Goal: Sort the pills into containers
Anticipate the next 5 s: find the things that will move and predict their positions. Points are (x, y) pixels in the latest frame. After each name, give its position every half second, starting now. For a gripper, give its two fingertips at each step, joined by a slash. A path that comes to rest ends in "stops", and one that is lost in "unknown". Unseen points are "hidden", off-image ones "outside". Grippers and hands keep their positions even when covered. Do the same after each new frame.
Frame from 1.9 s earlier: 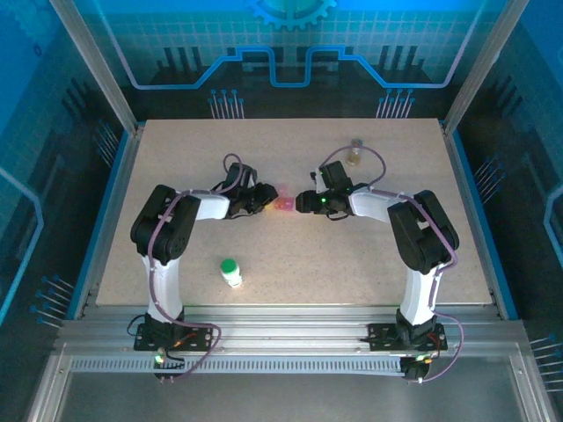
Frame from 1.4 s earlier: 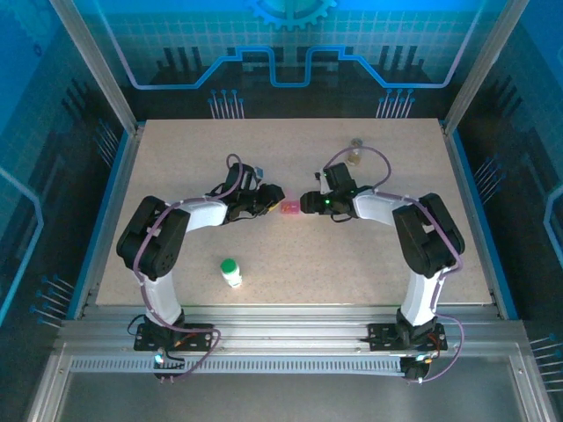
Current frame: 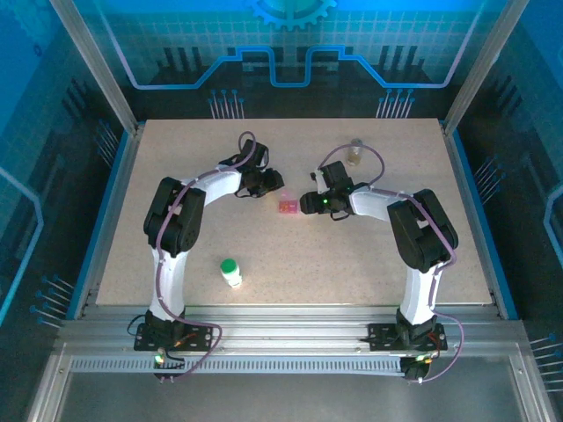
robot's left gripper: (272, 190)/(280, 186) (273, 195)/(281, 192) (273, 202)/(281, 199) (275, 205)/(282, 203) (275, 204)/(282, 202) (276, 208)/(282, 206) (275, 206)/(282, 204) (266, 193)/(276, 193) (270, 187)/(281, 200) (276, 191)/(282, 209) (278, 197)/(283, 215)
robot's right gripper: (304, 206)/(318, 204) (304, 206)/(318, 204) (304, 206)/(317, 204) (303, 206)/(317, 204) (303, 206)/(317, 204) (303, 205)/(317, 204) (300, 203)/(314, 201) (293, 199)/(305, 194) (306, 187)/(318, 187) (300, 192)/(309, 194) (298, 195)/(306, 196)

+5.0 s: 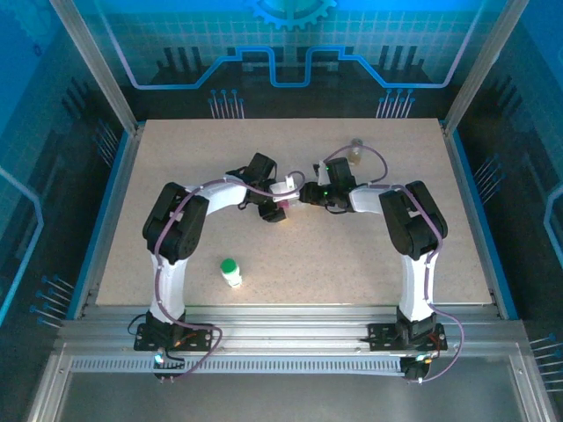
pink and clear pill box: (289, 201) (290, 202) (290, 202) (286, 200) (284, 202) (283, 204) (282, 205) (283, 206) (285, 204) (283, 209) (281, 214)
robot's left gripper: (278, 197)/(283, 215) (281, 195)/(285, 209) (281, 200)/(283, 208) (278, 202)/(281, 208) (276, 203)/(281, 208) (276, 203)/(282, 209) (272, 201)/(280, 208) (270, 199)/(277, 203) (265, 190)/(274, 196) (261, 173)/(274, 179) (248, 189)/(260, 188)
robot's right gripper: (298, 195)/(306, 196) (297, 197)/(304, 197) (296, 197)/(304, 197) (296, 197)/(305, 196) (294, 197)/(303, 195) (294, 198)/(304, 195) (294, 200)/(304, 197) (293, 204)/(304, 200) (293, 205)/(304, 200) (293, 206)/(304, 200) (287, 218)/(299, 209)

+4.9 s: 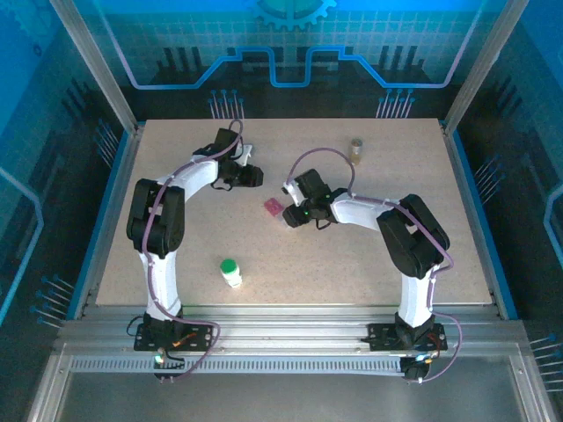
pink and clear pill box: (281, 214) (281, 214) (281, 215) (284, 214) (288, 211) (287, 207) (285, 202) (289, 205) (295, 210) stops
robot's left gripper: (249, 182)/(260, 182) (253, 196)/(264, 194) (255, 200)/(265, 198) (255, 202)/(265, 200) (255, 201)/(265, 199) (255, 201)/(265, 198) (253, 195)/(263, 193) (248, 197)/(259, 195) (241, 190)/(253, 188) (221, 176)/(237, 174) (175, 189)/(208, 188)
robot's right gripper: (289, 217)/(300, 209) (280, 218)/(293, 209) (272, 211)/(286, 202) (275, 208)/(288, 200) (285, 203)/(293, 199) (294, 197)/(295, 197) (284, 189)/(284, 189) (291, 206)/(291, 206) (294, 205)/(298, 196) (293, 178)/(301, 166) (253, 230)/(262, 216)

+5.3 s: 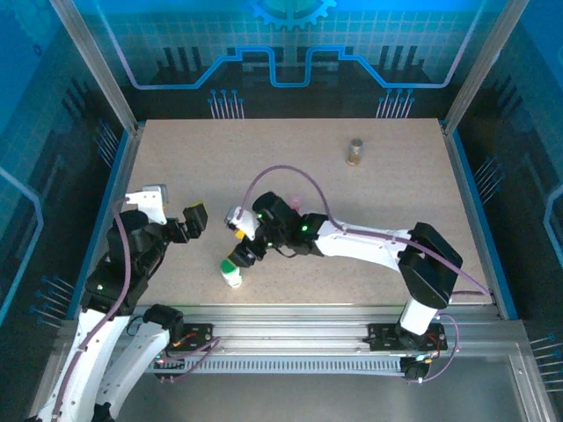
white pill bottle with green cap: (231, 273) (232, 271) (250, 259) (284, 249) (300, 252) (302, 259) (305, 267) (305, 268) hidden hidden (312, 177)
robot's left gripper: (166, 203)/(200, 203) (160, 204)/(196, 204) (160, 204)/(196, 204) (163, 204)/(197, 204) (165, 205)/(199, 204) (166, 205)/(199, 205) (165, 197)/(199, 197) (170, 204)/(203, 206) (177, 205)/(209, 209) (179, 206)/(210, 209) (229, 184)/(252, 186)
robot's right gripper: (230, 255)/(238, 237) (225, 274)/(231, 254) (229, 266)/(232, 255) (286, 234)/(296, 229) (302, 214)/(316, 217) (295, 222)/(313, 225) (299, 230)/(301, 205) (315, 272)/(294, 258) (310, 274)/(293, 270) (296, 273)/(284, 265) (315, 169)/(321, 161)

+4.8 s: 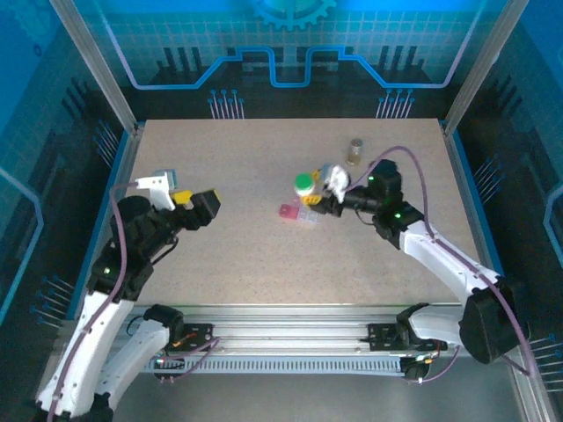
white pill bottle with green cap: (306, 189) (322, 159) (314, 176) (307, 186) (306, 184) (306, 191) (306, 188) (306, 185) (305, 182) (300, 183) (299, 185)
robot's left gripper: (193, 192)/(217, 191) (275, 182)/(293, 201) (302, 184)/(311, 211) (311, 184)/(318, 207) (314, 187)/(320, 205) (313, 194)/(318, 209) (310, 196)/(317, 218) (309, 195)/(314, 210) (302, 190)/(310, 204) (295, 192)/(304, 204) (293, 196)/(302, 207)
robot's right gripper: (302, 197)/(306, 182) (323, 158)/(324, 152) (315, 178)/(313, 168) (306, 191)/(306, 179) (304, 189)/(304, 177) (305, 196)/(305, 184) (309, 190)/(310, 178) (310, 190)/(311, 178) (318, 188)/(325, 170) (312, 171)/(329, 166) (297, 177)/(313, 175)

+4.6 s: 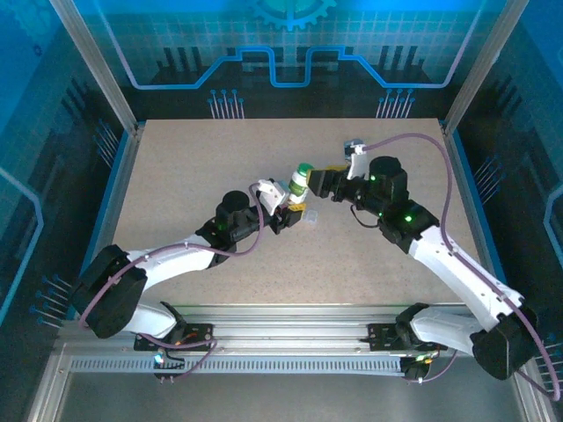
white pill bottle with green cap: (299, 184) (299, 186) (299, 188) (300, 190) (302, 194) (306, 199) (316, 208) (314, 201) (312, 195) (313, 194) (316, 200)
robot's left gripper: (294, 193)/(303, 205) (293, 196)/(302, 207) (293, 196)/(302, 208) (295, 200)/(305, 211) (300, 204)/(309, 216) (302, 206)/(311, 218) (311, 219)/(317, 233) (306, 208)/(315, 221) (304, 202)/(314, 214) (306, 202)/(315, 214) (309, 208)/(318, 221)
robot's right gripper: (309, 172)/(326, 170) (297, 177)/(312, 176) (297, 176)/(310, 175) (301, 179)/(310, 178) (303, 185)/(313, 181) (305, 188)/(314, 182) (318, 181)/(319, 181) (323, 176)/(341, 172) (309, 184)/(324, 184) (311, 181)/(322, 181) (316, 184)/(326, 184)

